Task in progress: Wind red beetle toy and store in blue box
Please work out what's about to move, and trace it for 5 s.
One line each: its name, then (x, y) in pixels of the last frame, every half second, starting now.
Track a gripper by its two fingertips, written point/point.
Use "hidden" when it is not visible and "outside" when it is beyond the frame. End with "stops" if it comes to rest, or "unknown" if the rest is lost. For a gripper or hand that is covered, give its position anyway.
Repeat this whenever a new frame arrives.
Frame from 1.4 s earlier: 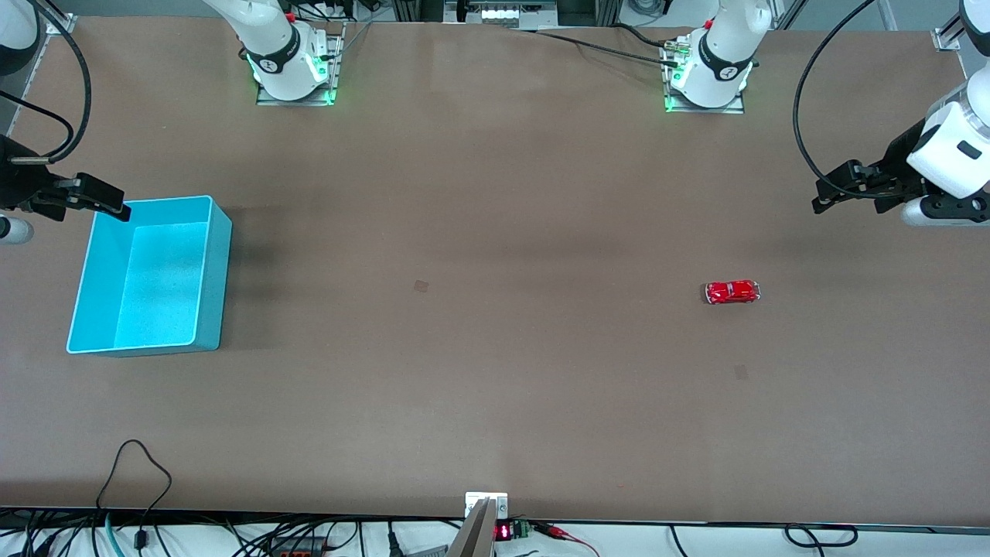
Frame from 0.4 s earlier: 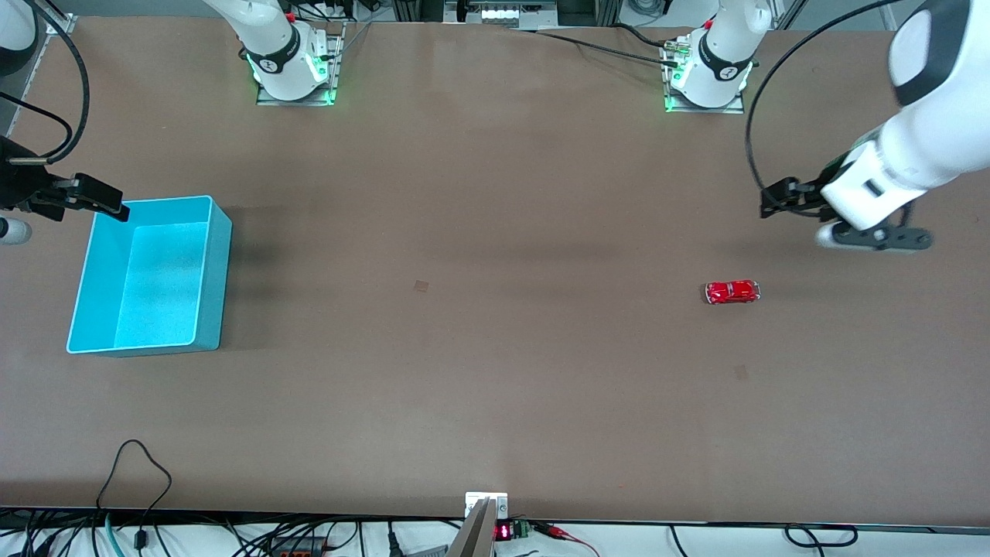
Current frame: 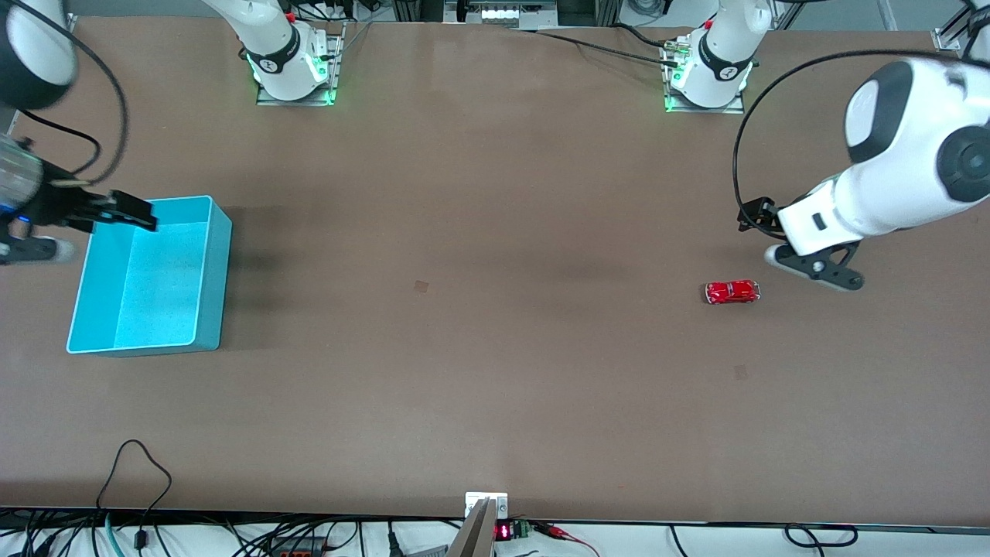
robot's left gripper: (744, 226)/(792, 244) (739, 240)/(774, 274) (733, 254)/(747, 294) (738, 269)/(748, 308) (736, 266)/(746, 304) (734, 265)/(743, 302) (733, 272)/(740, 300) (734, 279)/(739, 297) stops
robot's right gripper: (97, 228)/(153, 226) (142, 223)/(195, 218) (132, 222)/(184, 217) stops

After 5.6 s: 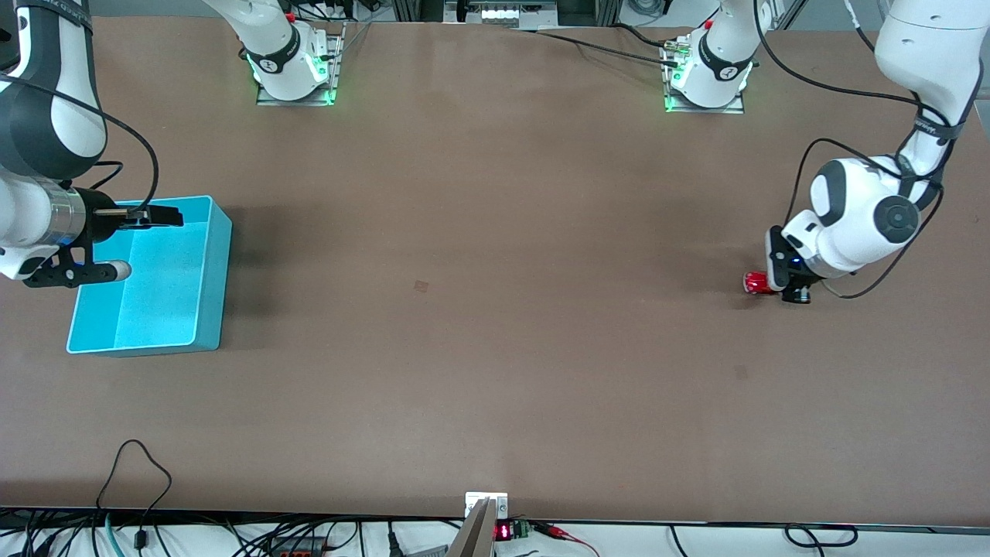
red beetle toy car: (770, 283) (809, 282) (821, 279) (690, 282) (478, 284) (252, 285) (264, 282) stops
robot's left gripper: (774, 274)/(776, 292) (814, 273)/(817, 291) (831, 257)/(834, 288) (835, 247)/(831, 289) (782, 252)/(787, 296) (786, 283)/(822, 321) (804, 298)/(855, 313) (824, 260)/(879, 261) (832, 234)/(888, 232) (828, 224)/(883, 222) (829, 216)/(884, 214)
robot's right gripper: (128, 224)/(178, 220) (130, 224)/(180, 220) (130, 224)/(181, 220) (131, 224)/(182, 220) (133, 224)/(183, 220) (135, 225)/(186, 220) (135, 225)/(186, 220) (139, 233)/(189, 228) (161, 239)/(208, 232) (177, 258)/(221, 239) (215, 287)/(239, 248)

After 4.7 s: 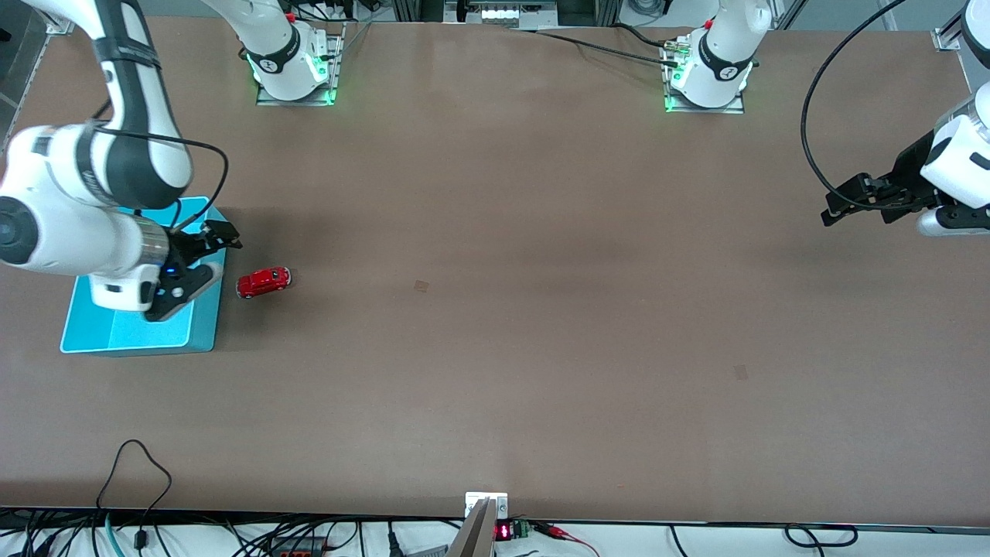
red beetle toy car: (265, 282) (265, 282) (265, 282) (265, 282) (264, 282) (247, 286) (174, 281) (172, 268) (169, 254) (168, 244) (169, 244)
robot's right gripper: (199, 274)/(236, 244) (225, 294)/(239, 252) (244, 289)/(245, 251) (258, 293)/(258, 257) (266, 291)/(266, 272) (250, 297)/(257, 278) (160, 290)/(183, 277) (149, 262)/(171, 262) (156, 248)/(177, 250) (157, 246)/(182, 249) (118, 256)/(160, 261)

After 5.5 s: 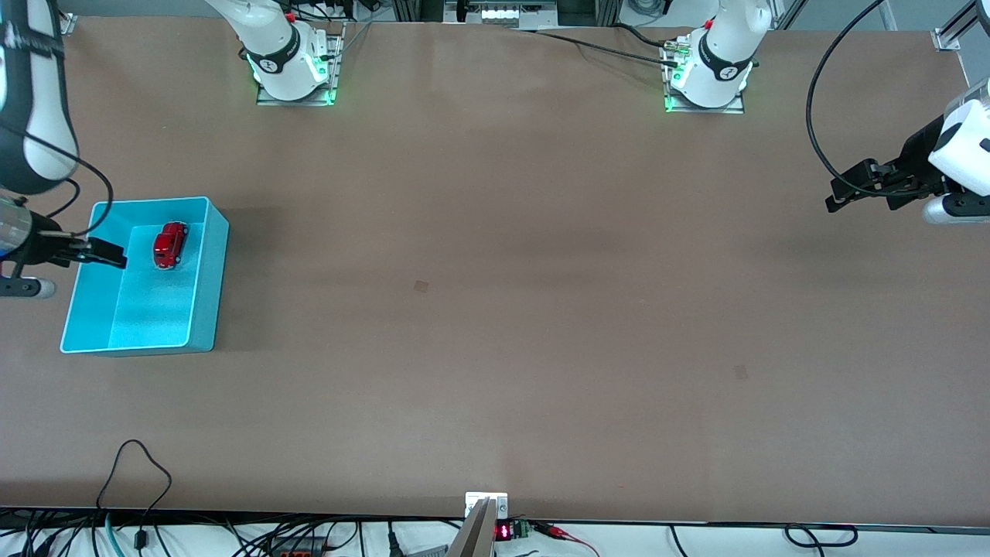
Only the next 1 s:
robot's right gripper: (72, 262)/(123, 263) (37, 235)/(98, 231) (35, 227)/(99, 220)

